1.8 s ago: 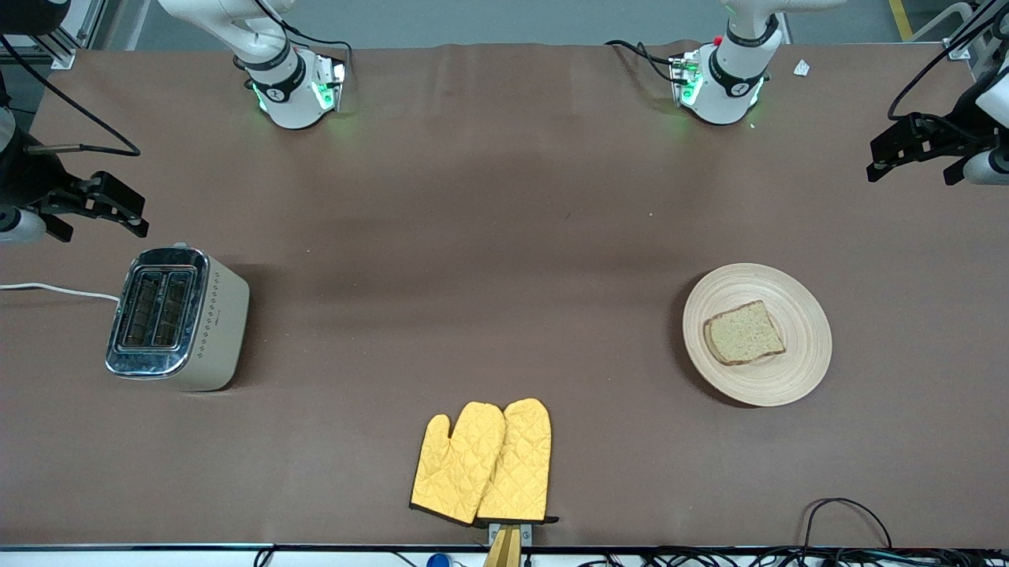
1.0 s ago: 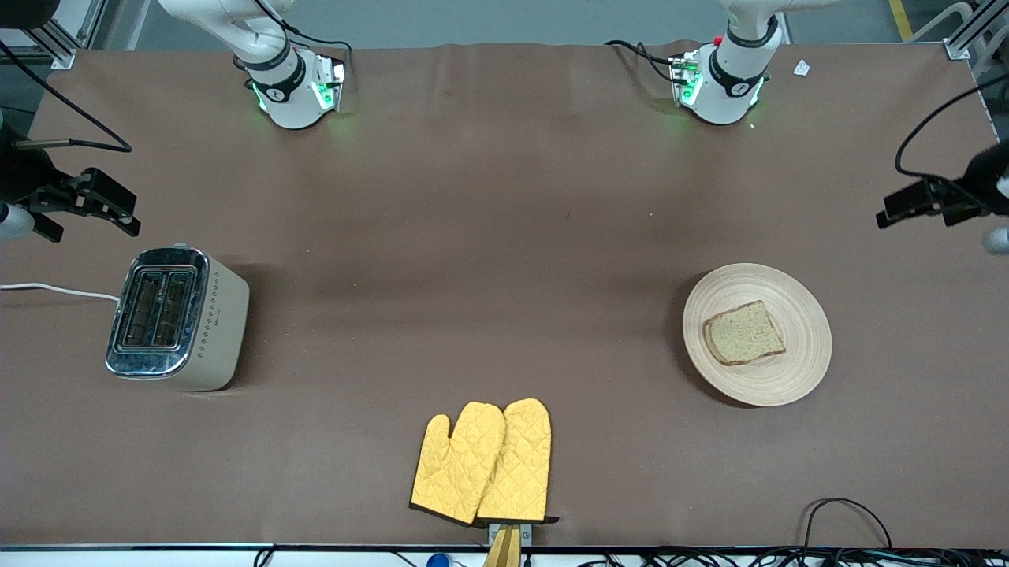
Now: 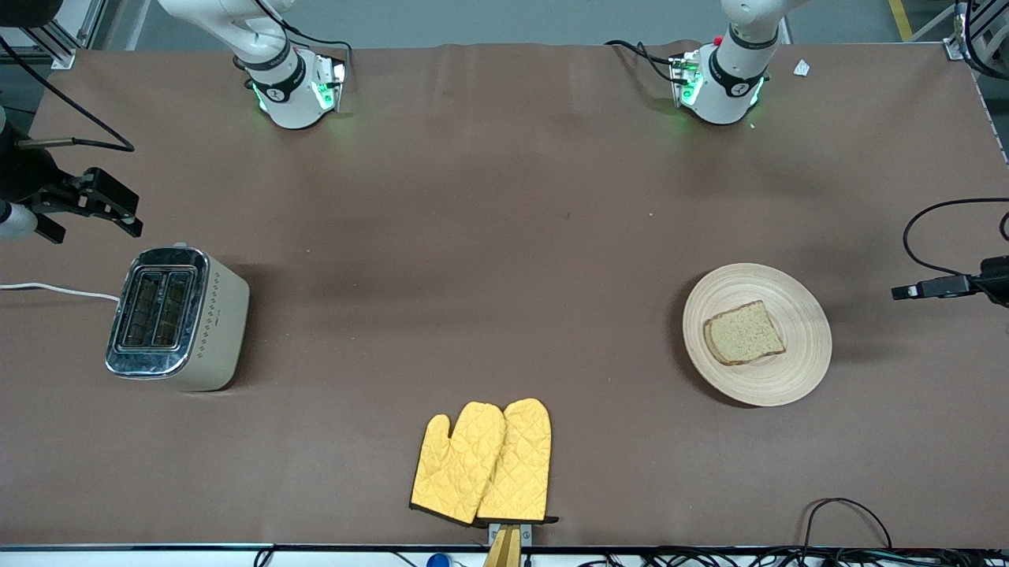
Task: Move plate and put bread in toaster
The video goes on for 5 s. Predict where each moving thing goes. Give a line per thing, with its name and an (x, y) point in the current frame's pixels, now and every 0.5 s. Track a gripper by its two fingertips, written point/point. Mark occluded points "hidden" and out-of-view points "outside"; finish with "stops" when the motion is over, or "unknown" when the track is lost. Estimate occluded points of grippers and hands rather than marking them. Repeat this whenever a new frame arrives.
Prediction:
round wooden plate: (757, 334) (757, 334) (757, 334) (757, 334) (757, 334) (757, 334) (757, 335) (756, 336) (754, 337) (718, 342) (638, 340)
slice of bread: (744, 334) (744, 334) (744, 334) (744, 334) (744, 334) (744, 334) (744, 334) (742, 335) (740, 335) (703, 340) (624, 337)
robot's left gripper: (895, 295)/(911, 294) (863, 314)/(867, 314) (846, 321)/(849, 324) (841, 324)/(844, 327) (832, 330)/(835, 333) (819, 335)/(822, 338) (810, 336)/(812, 337) (810, 337)/(810, 338) (810, 337)/(811, 338) (785, 352)/(786, 353) (695, 353)/(696, 354)
robot's right gripper: (67, 238)/(138, 232) (68, 238)/(139, 232) (76, 238)/(147, 231) (78, 238)/(148, 230) (79, 238)/(150, 230) (79, 238)/(150, 230) (87, 242)/(158, 232) (167, 265)/(230, 248) (301, 342)/(350, 333) (363, 323)/(404, 319) (377, 321)/(418, 317)

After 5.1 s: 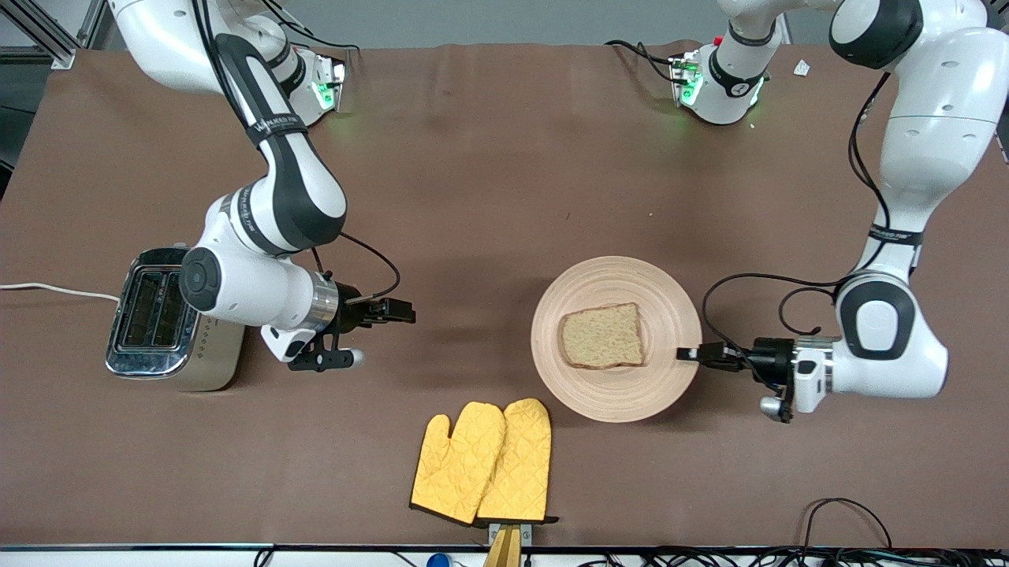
round wooden plate: (616, 339) (559, 326) (501, 314) (476, 316) stops
slice of bread: (602, 335) (545, 324) (488, 312) (465, 313) stops
robot's left gripper: (677, 353)/(678, 354) (606, 346)/(608, 347) (559, 331)/(561, 332) (519, 328)/(522, 329) (526, 334)/(532, 337) (601, 376)/(620, 382) (708, 405)/(731, 406) (754, 382)/(791, 369) (806, 312)/(860, 302) (880, 224)/(949, 215) (879, 209)/(949, 204)
robot's right gripper: (372, 322)/(412, 317) (363, 322)/(406, 316) (368, 318)/(414, 315) (363, 321)/(409, 319) (367, 318)/(411, 315) (386, 320)/(423, 318) (406, 321)/(437, 320) (413, 323)/(439, 322) (417, 326)/(440, 325) (421, 328)/(438, 326) (426, 329)/(437, 328)

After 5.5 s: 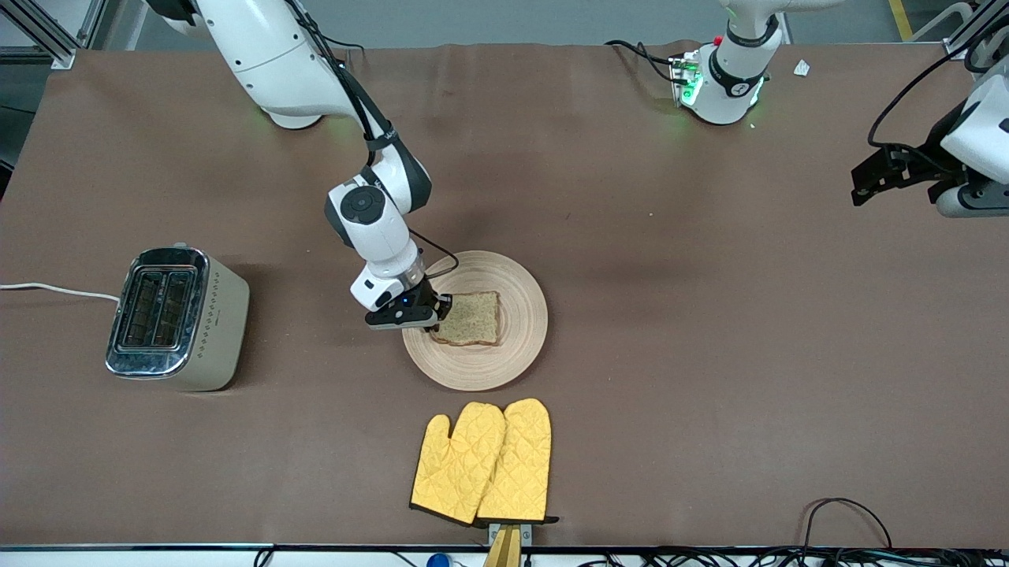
slice of bread: (465, 318) (449, 331) (397, 341) (303, 368) hidden hidden hidden (145, 339) (138, 330) (148, 324) (157, 321)
robot's left gripper: (858, 200)/(928, 198) (854, 190)/(923, 190) (853, 192)/(922, 191) (851, 194)/(919, 194) (851, 195)/(919, 194) (849, 194)/(917, 194) (849, 193)/(917, 192) (850, 193)/(917, 192) (850, 193)/(917, 192) (849, 193)/(917, 193) (834, 192)/(902, 194)
robot's right gripper: (429, 329)/(436, 329) (421, 339)/(421, 339) (371, 337)/(372, 337) (268, 365)/(269, 365) (202, 352)/(203, 352) (138, 315)/(140, 315) (128, 310)/(129, 310) (84, 340)/(85, 340) (80, 327)/(81, 327) (85, 313)/(87, 312) (98, 316)/(99, 316)

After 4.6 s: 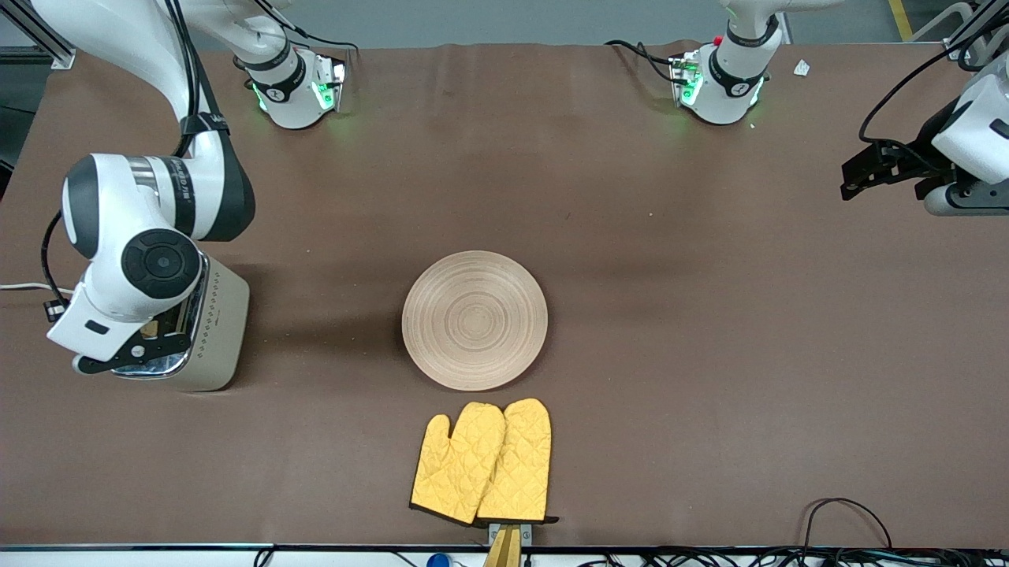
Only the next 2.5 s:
robot's right gripper: (92, 311)/(94, 311) (98, 317)/(99, 317) (109, 325)/(110, 325) (128, 329)/(160, 323) (99, 332)/(171, 324) (24, 265)/(100, 260)

